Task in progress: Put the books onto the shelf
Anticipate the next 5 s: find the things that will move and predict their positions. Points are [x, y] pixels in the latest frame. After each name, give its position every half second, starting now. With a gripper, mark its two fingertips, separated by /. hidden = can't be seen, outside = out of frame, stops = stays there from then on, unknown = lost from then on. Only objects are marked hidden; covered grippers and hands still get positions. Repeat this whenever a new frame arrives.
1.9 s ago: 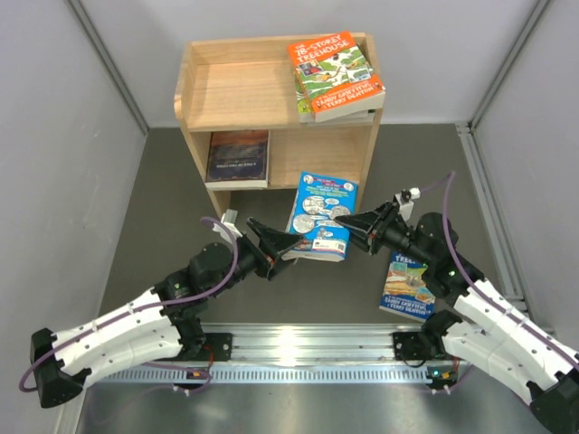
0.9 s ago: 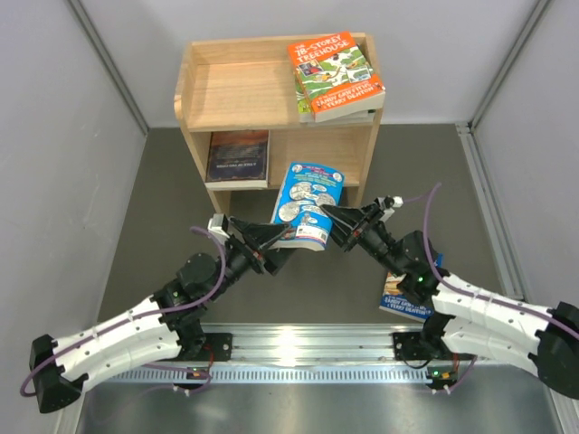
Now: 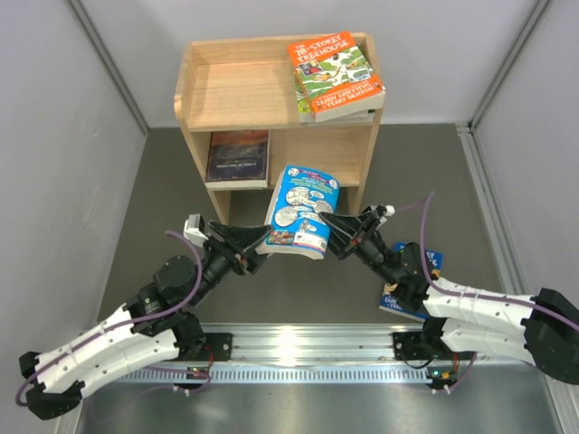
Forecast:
light blue paperback book: [300, 212] [295, 215] [279, 206] [263, 192] [250, 155] [238, 117] [228, 87] [231, 99] [233, 108] stops
robot's left gripper: [275, 242]/[273, 226] [274, 235]/[273, 228] [273, 237]/[273, 232] [245, 204]/[248, 200] [223, 144]/[228, 141] [242, 112]/[250, 109] [213, 107]/[215, 101] [205, 129]/[205, 121] [200, 154]/[205, 120] [179, 157]/[187, 122] [183, 140]/[188, 123]
robot's right gripper: [318, 215]/[315, 219] [312, 218]/[309, 222] [313, 227]/[310, 231] [334, 227]/[309, 247] [368, 247]/[339, 262] [362, 248]/[337, 265] [368, 247]/[340, 264] [370, 247]/[341, 264] [377, 248]/[346, 264] [371, 250]/[344, 266] [328, 253]/[323, 262]

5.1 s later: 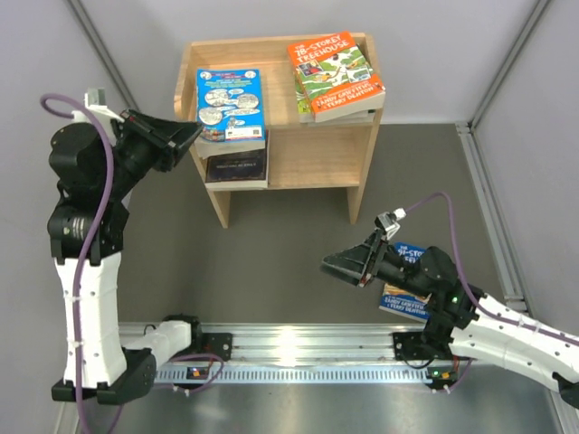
light blue paperback book: [230, 111] [230, 111] [230, 111] [218, 104] [206, 96] stops
dark blue 91-Storey Treehouse book: [412, 281] [412, 281] [412, 281] [412, 281] [412, 281] [412, 281] [412, 281] [412, 281] [403, 281] [392, 280] [377, 280]
wooden shelf: [279, 122] [279, 122] [279, 122] [277, 122] [268, 120] stops
robot's left gripper: [199, 125]/[200, 123] [301, 115]/[301, 115] [301, 142]/[301, 142] [265, 130]/[265, 130] [247, 123]/[247, 123] [256, 114]/[256, 114] [245, 108]/[245, 108] [308, 186]/[308, 186] [350, 266]/[350, 266] [334, 277]/[334, 277] [316, 292]/[316, 292]
robot's right gripper: [323, 258]/[321, 265] [323, 261]/[323, 268] [323, 262]/[325, 269] [327, 258]/[328, 265] [330, 256]/[330, 263] [331, 259]/[332, 266] [325, 256]/[333, 264] [368, 251]/[396, 268] [430, 250]/[457, 272] [403, 260]/[421, 285] [387, 265]/[401, 287]

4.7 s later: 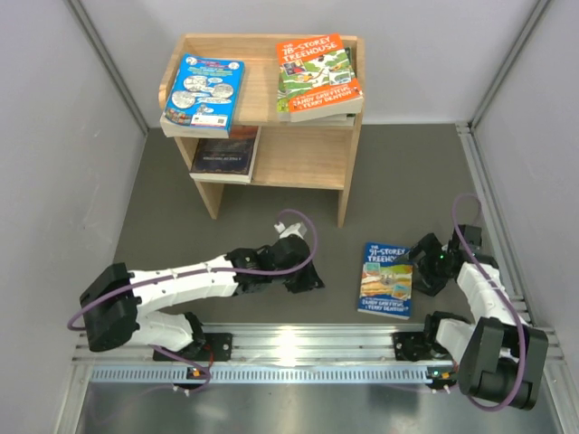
dark blue 91-Storey Treehouse book: [386, 280] [369, 279] [355, 278] [351, 277] [346, 277] [346, 279] [349, 284] [347, 283] [337, 277] [325, 255] [321, 233]
robot's left gripper: [323, 286]/[323, 286] [327, 281]/[327, 281] [305, 295]/[305, 295] [292, 293]/[307, 287] [294, 260]/[312, 256] [323, 282]/[340, 281] [321, 294]/[339, 290] [333, 296]/[347, 289] [324, 285]/[329, 282] [319, 267]/[325, 265] [313, 248]/[316, 245]
robot's right gripper: [396, 262]/[411, 285] [380, 267]/[394, 288] [354, 274]/[372, 292] [333, 287]/[353, 303] [360, 281]/[378, 301] [361, 277]/[381, 296] [362, 286]/[371, 295] [358, 284]/[365, 290] [355, 274]/[355, 275] [348, 252]/[360, 266] [344, 240]/[351, 255]

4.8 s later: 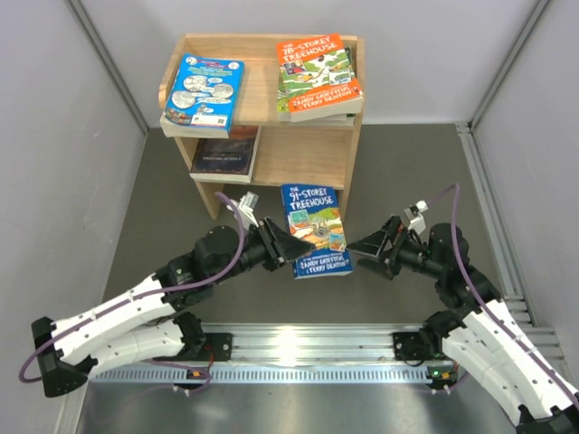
dark blue 91-Storey Treehouse book: [316, 231] [330, 236] [339, 241] [339, 250] [340, 268] [339, 274] [337, 276] [336, 279] [335, 282] [319, 245] [286, 177]
robot's left gripper: [310, 248]/[314, 246] [321, 254]/[324, 251] [325, 257]/[330, 254] [284, 240]/[308, 239] [322, 283]/[346, 302] [336, 292]/[355, 313] [341, 296]/[348, 303] [339, 290]/[346, 298] [331, 281]/[339, 287] [310, 256]/[319, 262] [233, 169]/[242, 177]
robot's right gripper: [347, 246]/[357, 261] [339, 234]/[341, 247] [344, 239]/[343, 241] [343, 249]/[344, 252] [343, 269]/[346, 274] [340, 273]/[343, 278] [340, 274]/[344, 279] [340, 269]/[343, 274] [334, 259]/[344, 283] [359, 245]/[376, 263] [363, 267]/[384, 283]

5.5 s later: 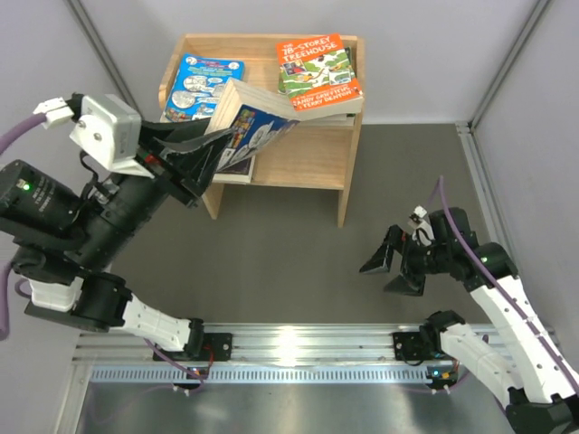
light blue paperback book: [204, 95] [204, 95] [203, 95] [199, 95] [183, 90] stops
dark blue 91-Storey Treehouse book: [249, 125] [239, 91] [213, 80] [206, 86] [188, 82] stops
wooden shelf: [266, 120] [266, 120] [266, 120] [262, 120] [248, 118] stops
robot's left gripper: [215, 118]/[227, 126] [234, 91]/[250, 99] [225, 65]/[237, 72] [244, 83]/[254, 89] [194, 112]/[205, 115] [186, 115]/[197, 117] [171, 119]/[182, 121] [167, 104]/[178, 105] [104, 100]/[156, 97] [83, 109]/[139, 98] [155, 197]/[195, 188]
robot's right gripper: [361, 271]/[384, 288] [359, 271]/[382, 288] [356, 268]/[379, 286] [354, 267]/[376, 286] [349, 260]/[371, 278] [349, 265]/[370, 282] [348, 266]/[370, 283] [347, 265]/[369, 282] [347, 265]/[368, 283] [348, 265]/[369, 281] [370, 242]/[386, 243]

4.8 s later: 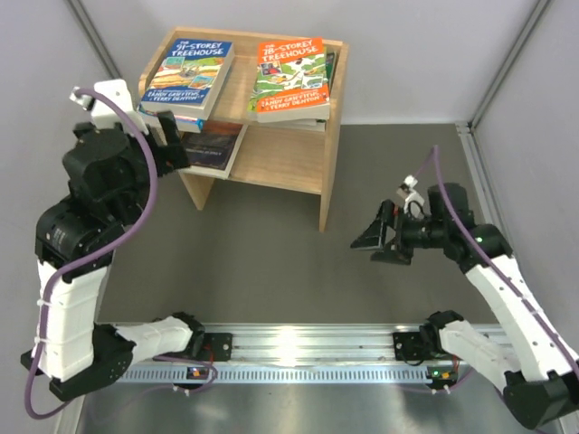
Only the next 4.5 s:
robot's left gripper: [128, 142]/[176, 134] [174, 221]/[210, 210] [174, 235]/[208, 224] [181, 245]/[214, 243] [171, 241]/[202, 234] [180, 211]/[208, 206] [189, 217]/[217, 214] stops
robot's right gripper: [352, 246]/[371, 257] [387, 248]/[403, 247] [406, 260]/[421, 260] [417, 258]/[429, 259] [399, 235]/[414, 238] [367, 208]/[386, 214] [366, 192]/[393, 199] [385, 231]/[417, 229] [400, 204]/[431, 204] [410, 199]/[441, 201]

